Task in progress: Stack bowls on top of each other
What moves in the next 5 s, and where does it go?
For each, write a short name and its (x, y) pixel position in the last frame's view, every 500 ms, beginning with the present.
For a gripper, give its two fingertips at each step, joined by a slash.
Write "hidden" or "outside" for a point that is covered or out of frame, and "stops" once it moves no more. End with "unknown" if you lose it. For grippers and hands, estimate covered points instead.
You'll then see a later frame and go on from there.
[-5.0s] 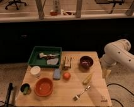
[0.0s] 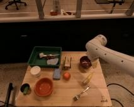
robot's right gripper: (94, 67)/(87, 55) (94, 67)/(87, 55) (93, 66)/(86, 54) (93, 65)/(86, 53) (92, 65)/(85, 53) (92, 66)/(85, 54) (96, 71)/(88, 59) (96, 72)/(87, 61) (96, 73)/(88, 63) (94, 71)/(90, 67) (92, 69)/(92, 68)

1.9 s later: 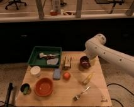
dark purple bowl: (86, 62) (86, 62) (86, 62) (86, 62) (86, 62) (87, 62) (87, 63) (85, 64) (82, 65) (78, 66) (75, 67)
robot's right gripper: (92, 65)/(85, 53) (92, 65)/(84, 53) (95, 70)/(87, 58) (96, 72)/(87, 60) (96, 72)/(87, 62) (94, 71)/(90, 66) (92, 69)/(92, 68) (92, 67)/(91, 67) (90, 66)/(90, 65) (89, 66)/(88, 66) (87, 67)/(86, 67)

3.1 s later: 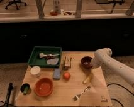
dark purple bowl: (88, 63) (84, 64) (81, 65) (78, 66) (75, 67) (71, 68) (68, 69) (65, 70) (62, 71) (58, 72) (55, 73)
robot's right gripper: (92, 69)/(92, 68) (91, 67)/(91, 66) (90, 66)/(89, 65) (89, 67)/(88, 66) (86, 68)/(85, 67) (83, 69)/(83, 68) (80, 70)/(79, 70) (75, 72)/(75, 72) (71, 73)/(70, 73) (67, 75)/(66, 75) (63, 77)/(62, 76)

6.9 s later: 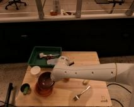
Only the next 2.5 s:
dark purple bowl: (46, 81) (45, 82) (45, 83) (44, 84) (44, 84) (43, 84)
robot's right gripper: (55, 82)/(54, 82) (55, 83)/(54, 83) (54, 83)/(53, 84) (53, 84)/(52, 84) (52, 84)/(51, 84) (51, 83)/(50, 83)

